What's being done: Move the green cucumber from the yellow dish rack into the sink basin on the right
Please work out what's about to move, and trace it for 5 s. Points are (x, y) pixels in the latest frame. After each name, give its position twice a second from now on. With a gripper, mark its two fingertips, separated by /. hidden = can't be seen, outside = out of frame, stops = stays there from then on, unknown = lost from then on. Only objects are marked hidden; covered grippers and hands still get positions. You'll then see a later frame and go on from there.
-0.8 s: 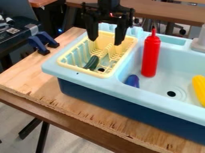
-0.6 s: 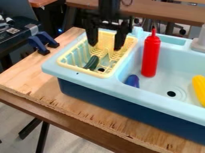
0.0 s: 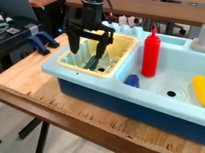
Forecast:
green cucumber: (91, 64) (91, 64) (91, 64) (91, 64) (91, 63) (93, 53) (96, 37) (131, 51) (145, 65) (144, 73) (144, 82)
black robot gripper: (75, 53)/(98, 59) (78, 58)/(100, 63) (81, 62)/(102, 67) (81, 67)/(100, 72) (83, 68)/(96, 71) (86, 58)/(98, 61) (90, 41)/(104, 43) (123, 55)/(139, 56) (137, 69)/(154, 72) (136, 77)/(152, 80) (137, 84)/(152, 89)

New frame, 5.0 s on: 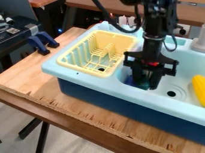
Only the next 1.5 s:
green cucumber: (144, 82) (155, 92) (171, 93) (176, 95)
black robot gripper: (137, 84)/(152, 89) (147, 94)/(162, 99) (162, 97)/(177, 101) (168, 99)/(194, 105)

